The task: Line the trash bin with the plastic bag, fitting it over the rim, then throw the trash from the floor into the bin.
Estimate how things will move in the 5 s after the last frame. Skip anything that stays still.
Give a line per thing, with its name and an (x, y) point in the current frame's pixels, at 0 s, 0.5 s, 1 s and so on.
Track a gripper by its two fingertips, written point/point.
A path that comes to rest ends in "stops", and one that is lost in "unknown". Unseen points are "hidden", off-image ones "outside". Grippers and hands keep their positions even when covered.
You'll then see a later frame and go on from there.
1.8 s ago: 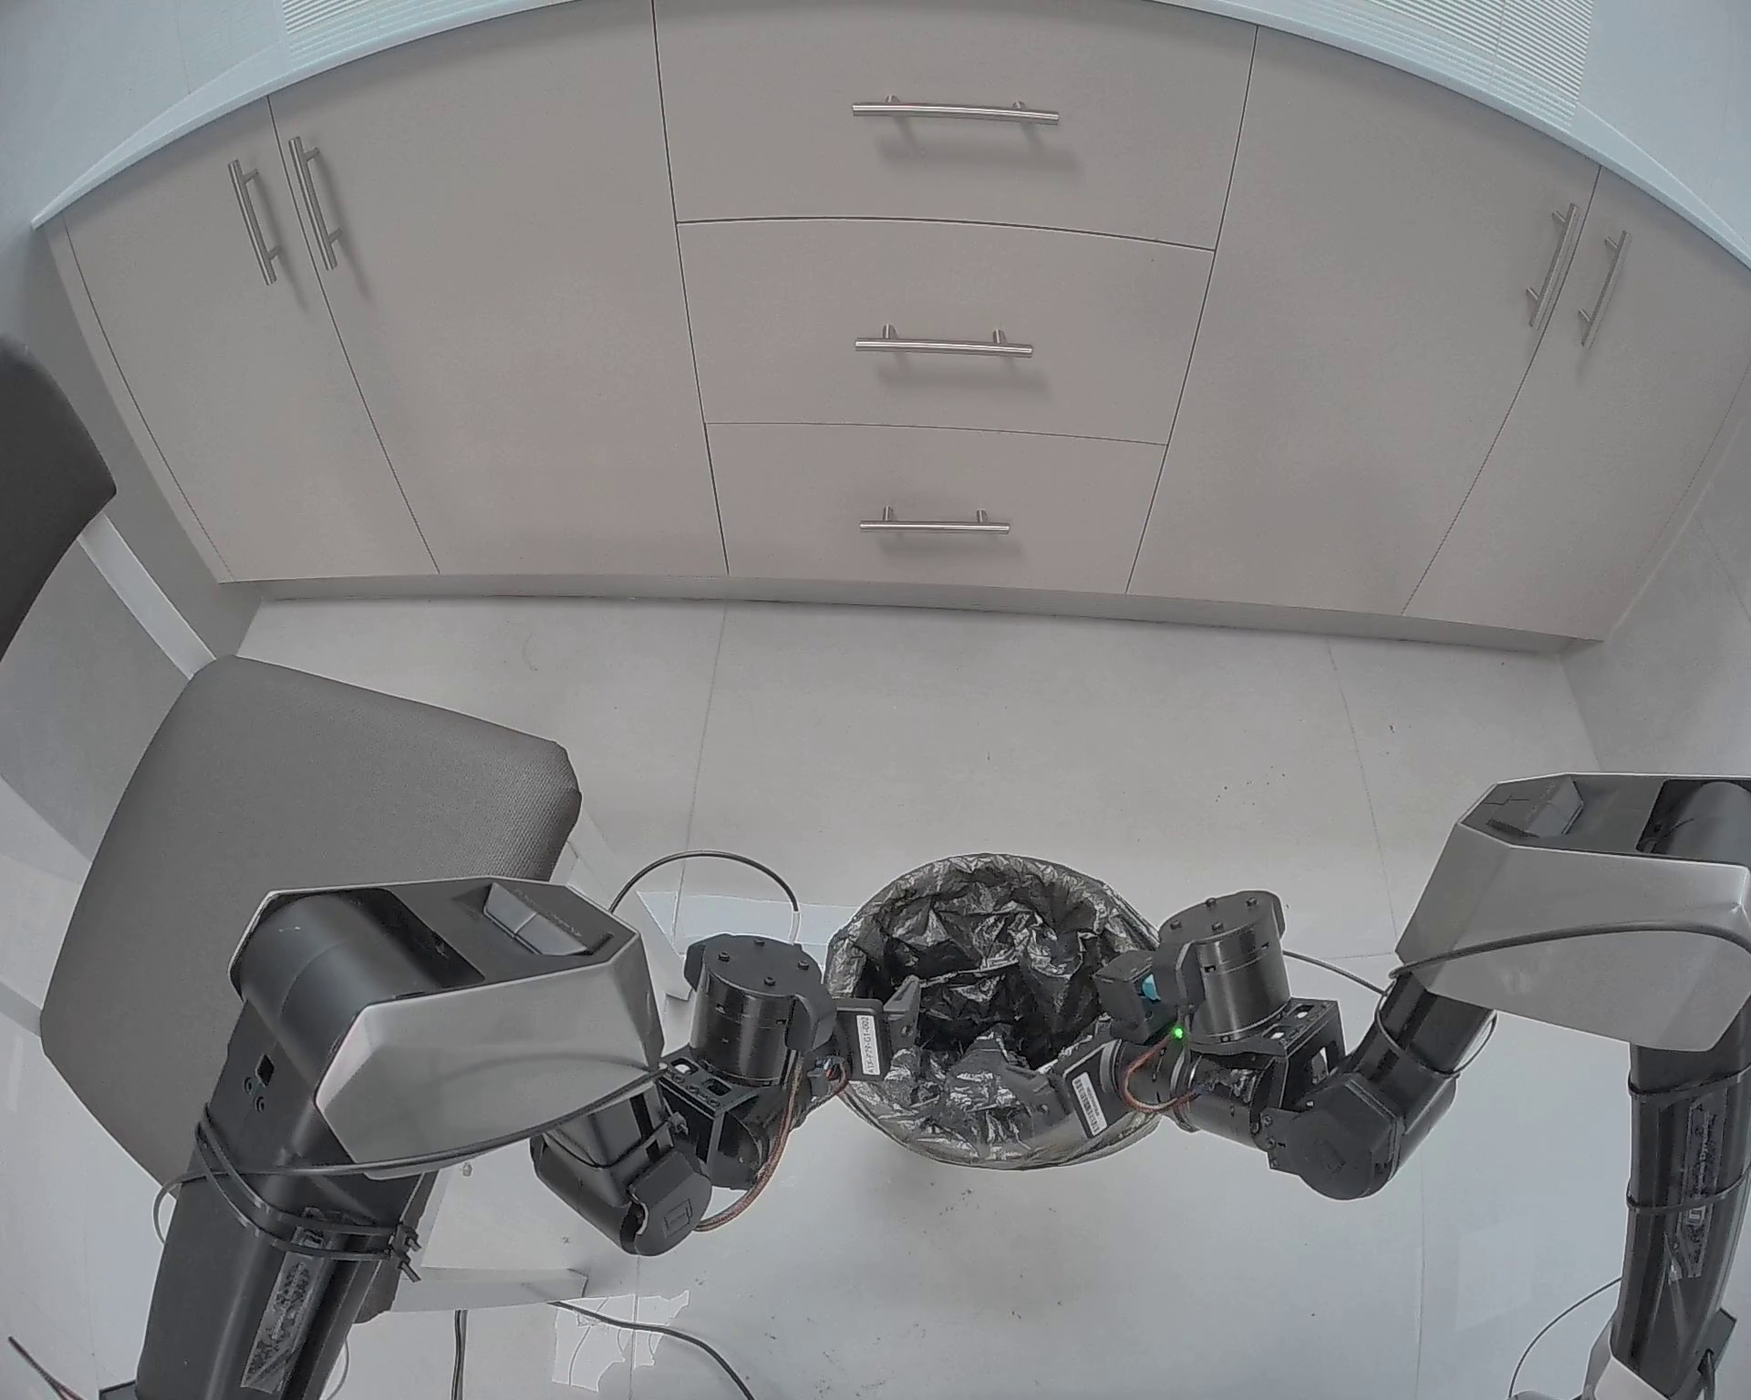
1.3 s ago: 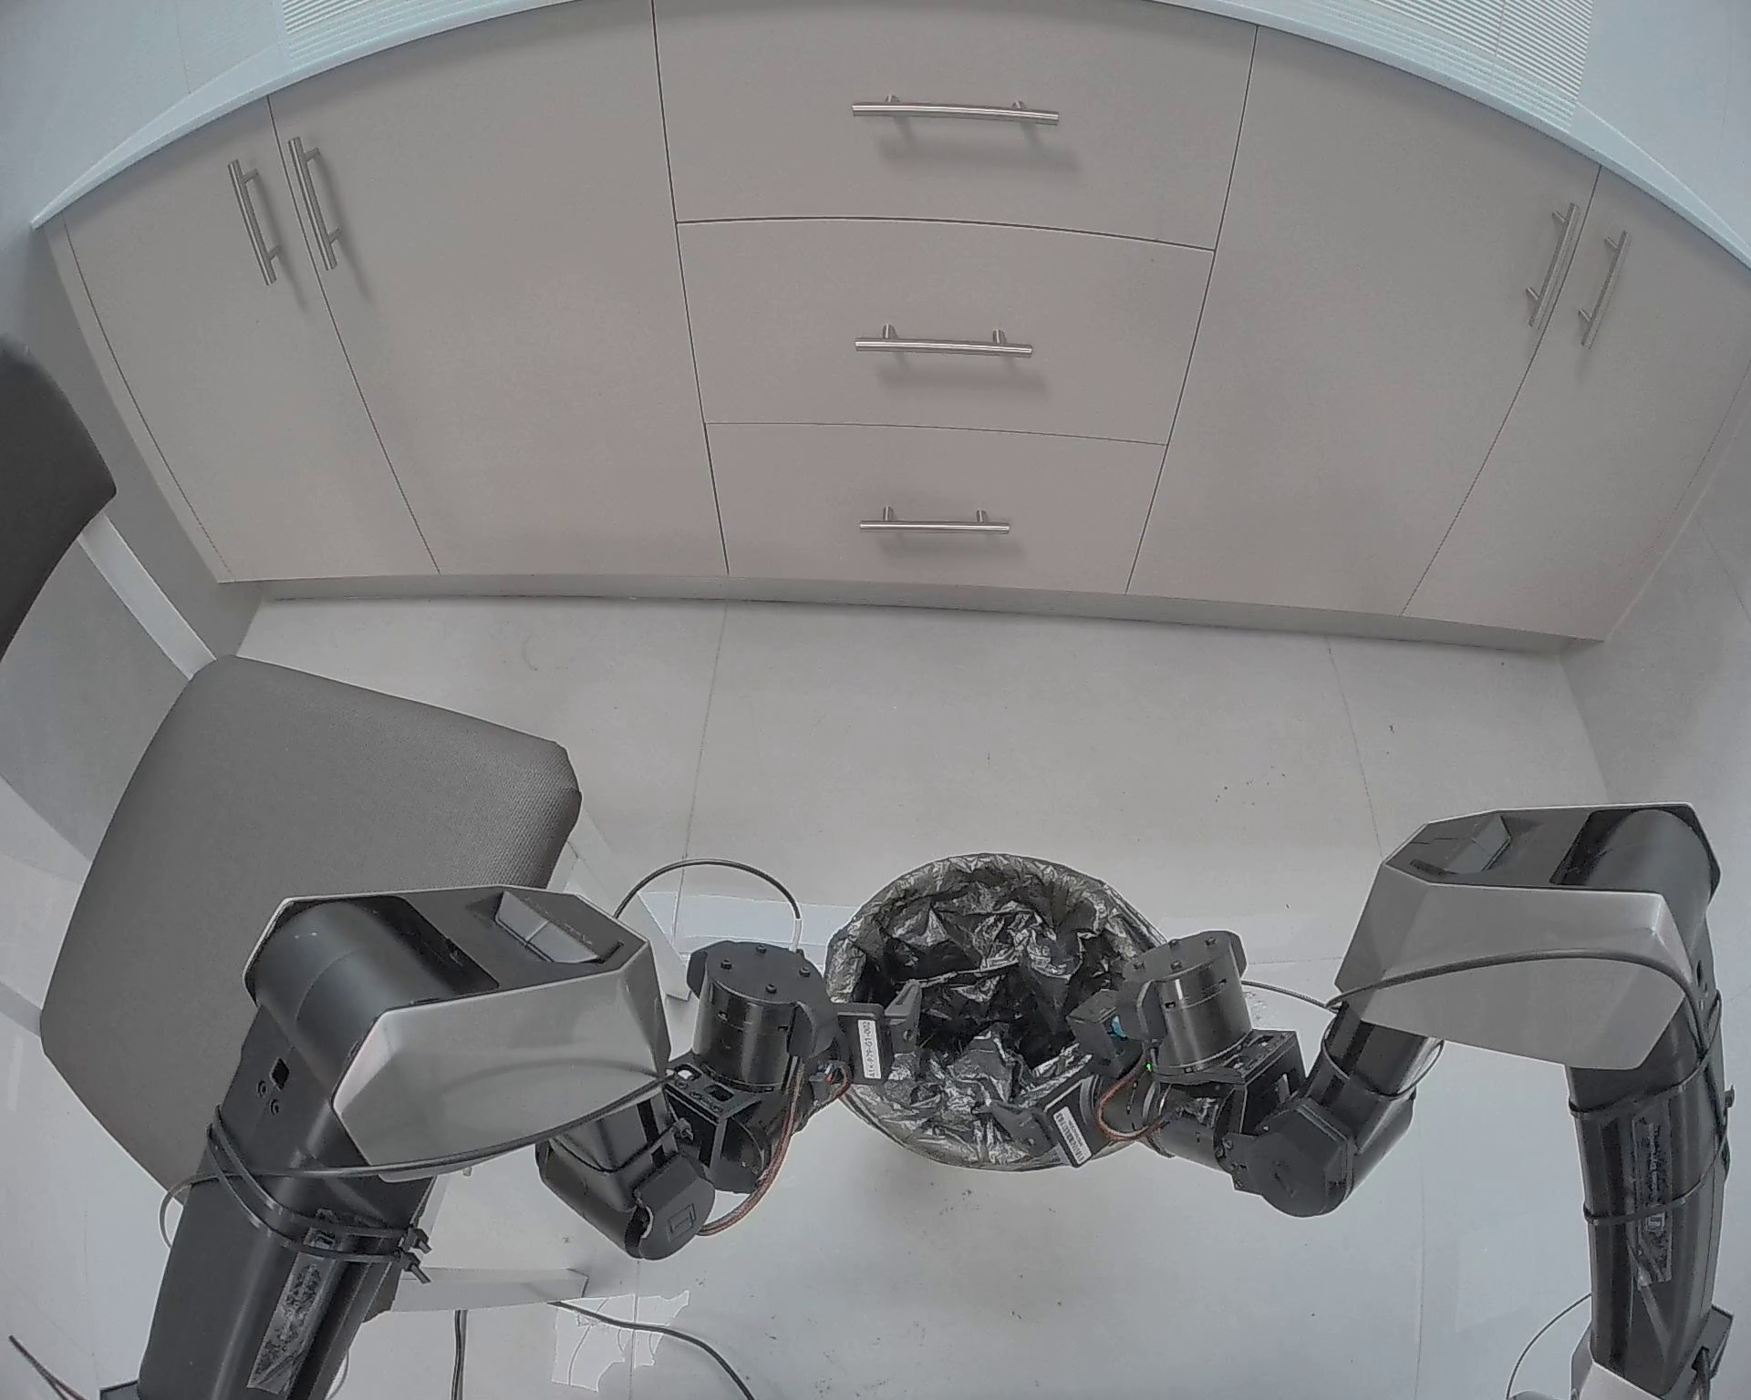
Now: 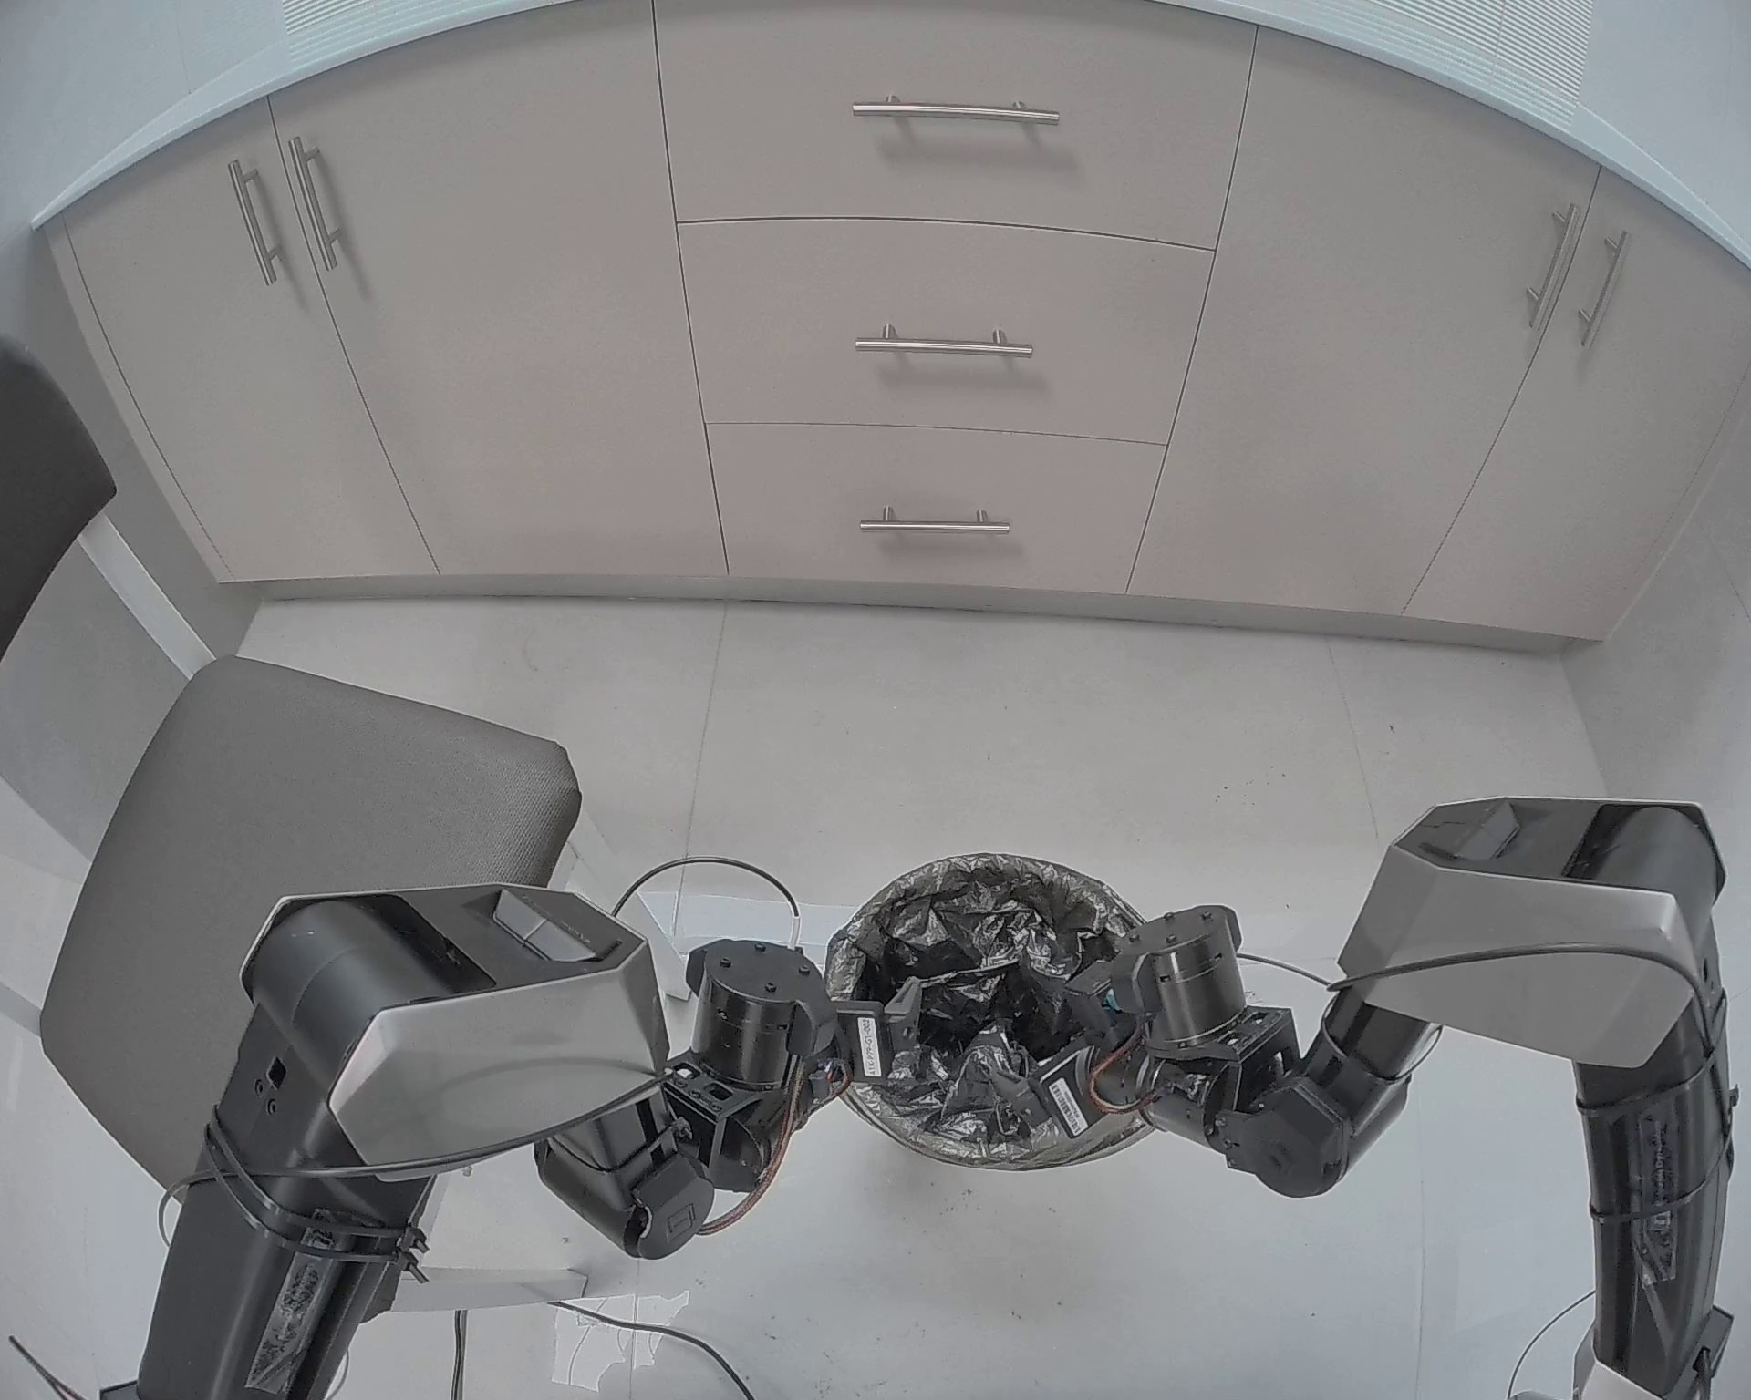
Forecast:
robot's left gripper: (782, 981)/(911, 984) (764, 952)/(899, 951) (602, 917)/(755, 904) (358, 873)/(523, 860) (123, 888)/(265, 873) (14, 1039)/(129, 1038) outside/(25, 1064) outside/(39, 1105) outside/(36, 1105) outside/(43, 1111) outside/(54, 1118)
robot's right gripper: (1005, 1066)/(1110, 990) (1049, 1011)/(1174, 945) (1140, 856)/(1267, 823) (1241, 699)/(1352, 699) (1248, 602)/(1346, 620) (1234, 964)/(1324, 962) (1238, 1050)/(1324, 1049) (1219, 1045)/(1305, 1046) (1239, 1047)/(1291, 1048) (1254, 1049)/(1285, 1049) (1270, 1047)/(1302, 1046)

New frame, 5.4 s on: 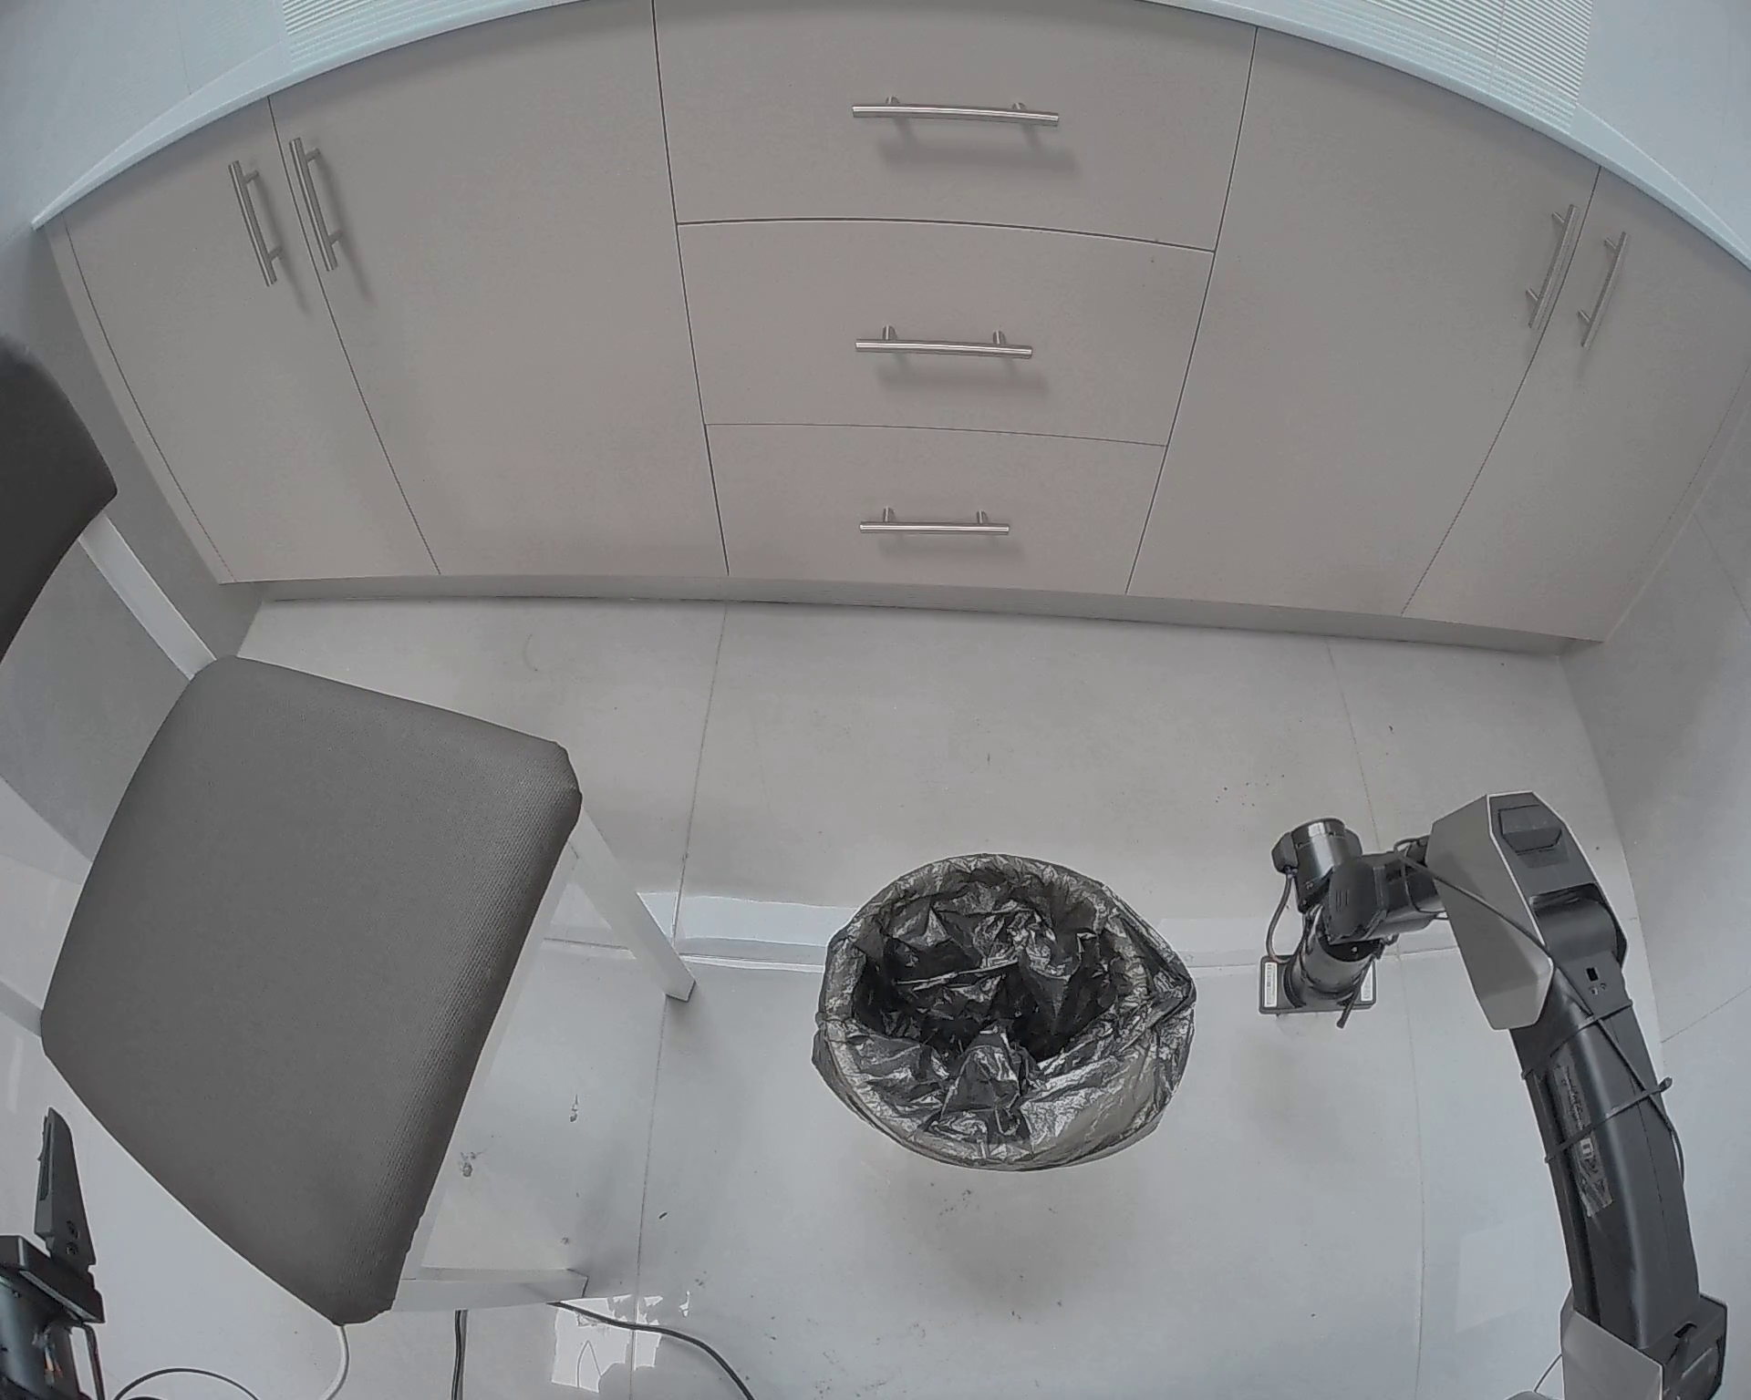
white crumpled paper ball: hidden hidden hidden hidden (977, 938) hidden hidden hidden hidden hidden (949, 1086)
robot's right gripper: (1290, 1009)/(1323, 1007) (1297, 927)/(1334, 924) (1215, 862)/(1256, 852) (1109, 888)/(1155, 869) (999, 969)/(1045, 941) (962, 1034)/(1006, 1002) (979, 1034)/(1022, 1004) (976, 1031)/(1018, 1001) (952, 1047)/(1040, 986) (943, 1041)/(1057, 962) (935, 1038)/(1050, 960)

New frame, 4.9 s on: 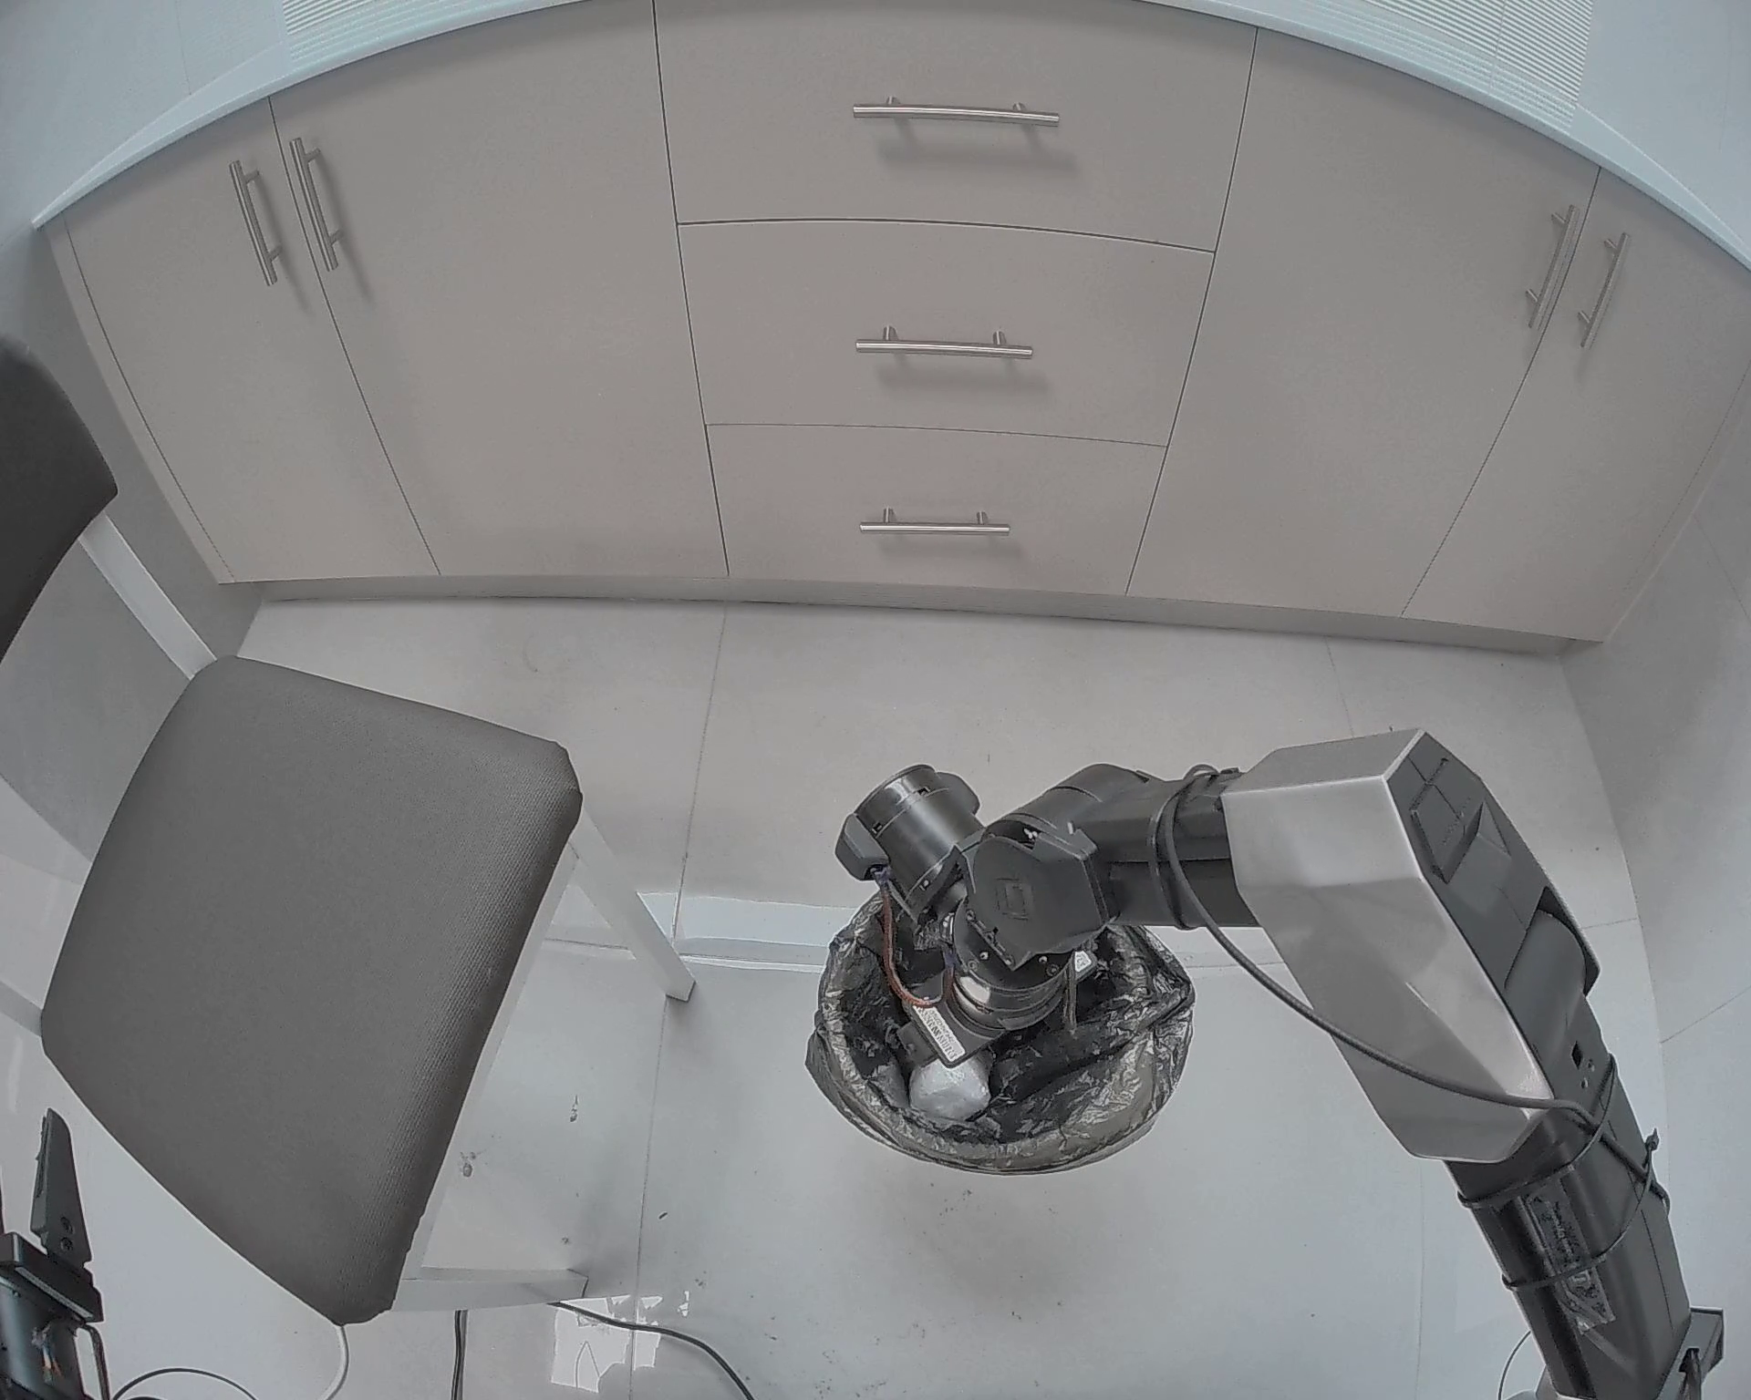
robot's left gripper: outside/(56, 1121) outside/(56, 1120) outside/(55, 1120) outside/(55, 1120) outside/(54, 1119) outside/(54, 1119) outside/(53, 1118) (24, 1164)/(96, 1145) (53, 1175)/(147, 1184) (26, 1173)/(113, 1172) (62, 1163)/(188, 1228)
robot's right gripper: (939, 1041)/(1053, 963) (985, 1005)/(991, 1001) (945, 1011)/(950, 1008) (966, 997)/(971, 995) (979, 1016)/(984, 1014) (985, 1027)/(989, 1025) (954, 973)/(959, 970) (952, 837)/(956, 833) (995, 645)/(1001, 641) (1024, 578)/(1030, 574) (1061, 482)/(1067, 478)

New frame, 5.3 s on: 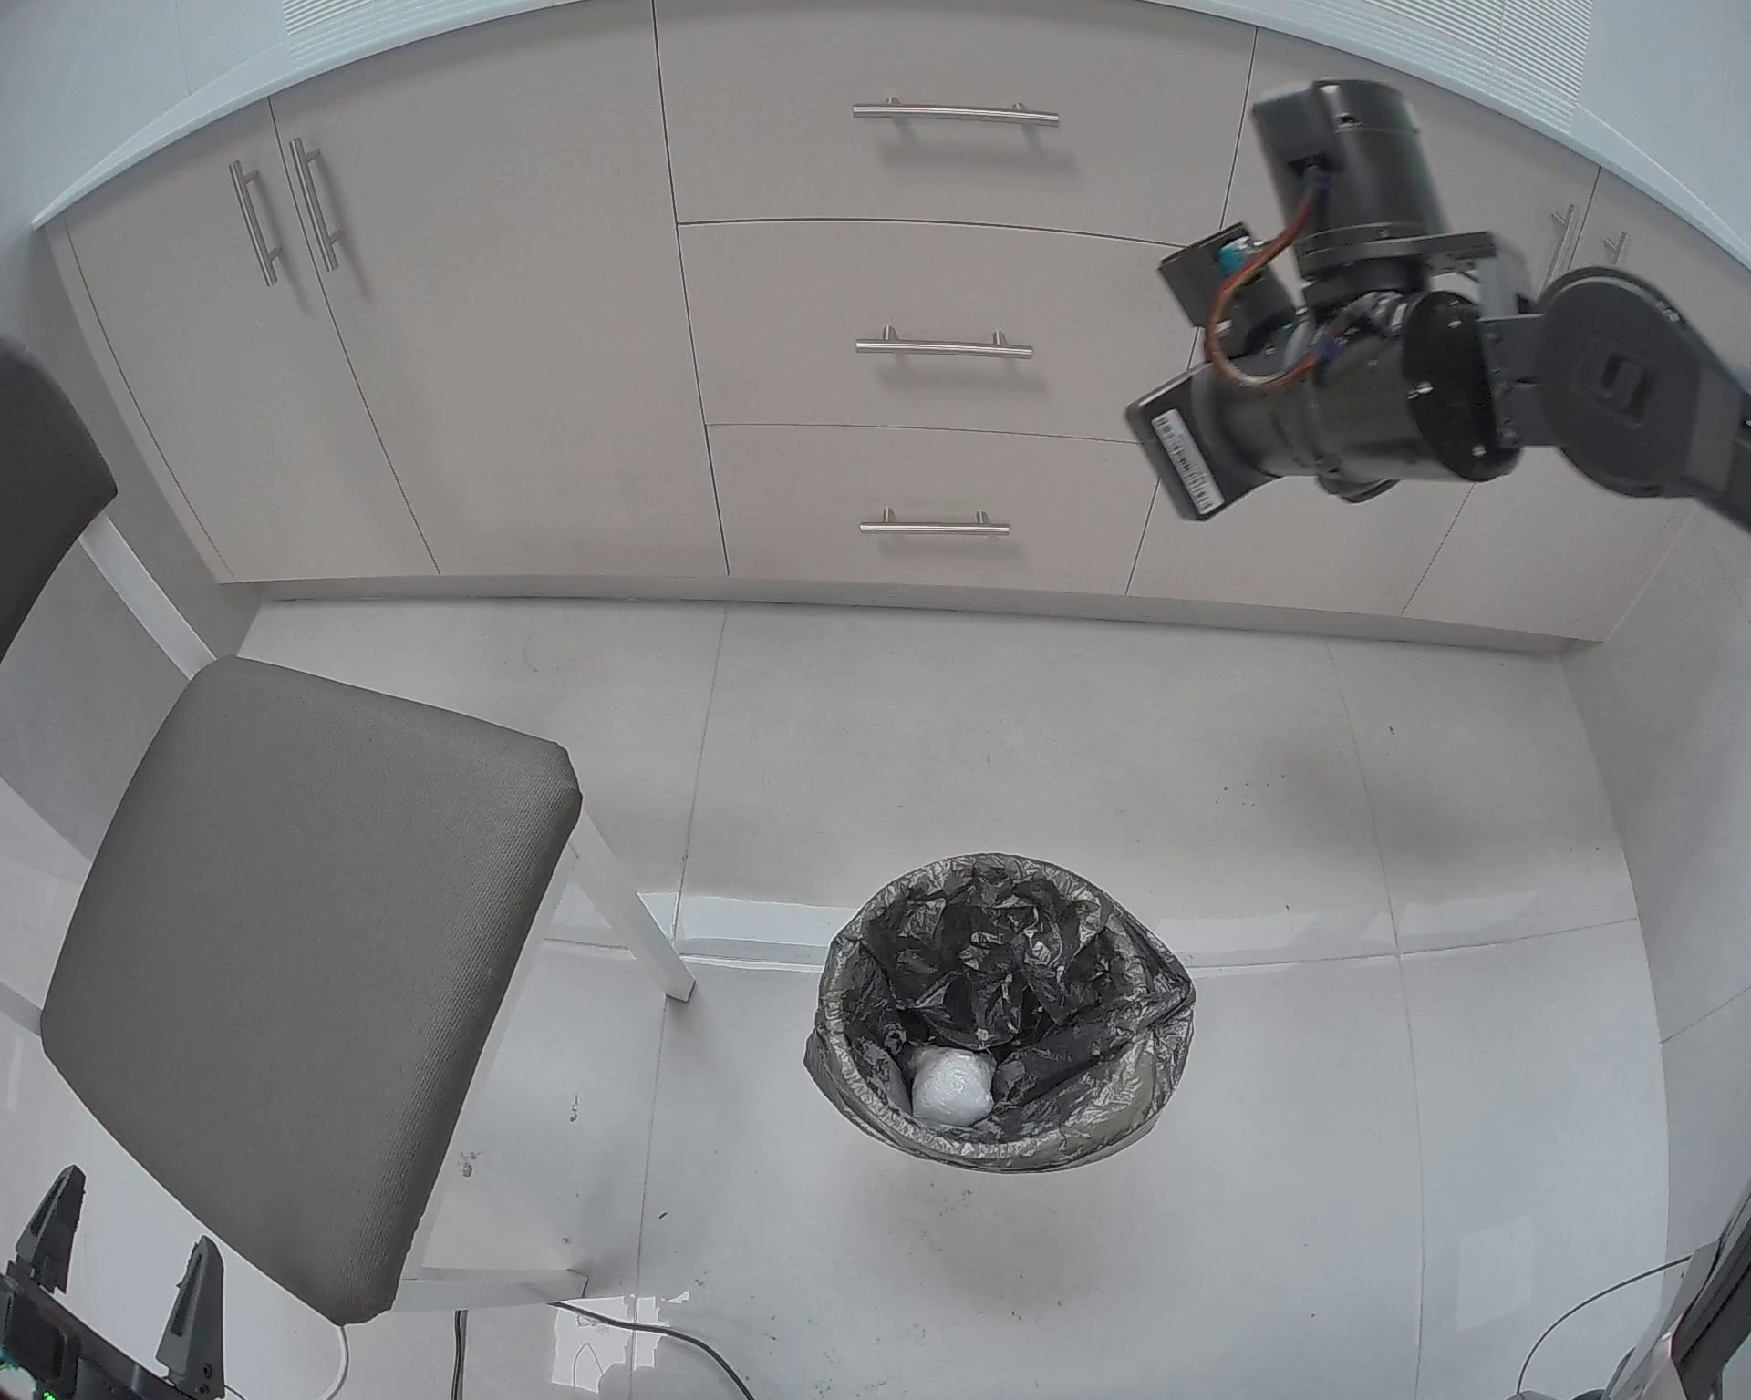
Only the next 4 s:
robot's right gripper: (1181, 410)/(1188, 406) (1483, 309)/(1488, 306) outside outside outside outside outside (1716, 1137)/(1720, 1134) (1688, 1155)/(1691, 1153)

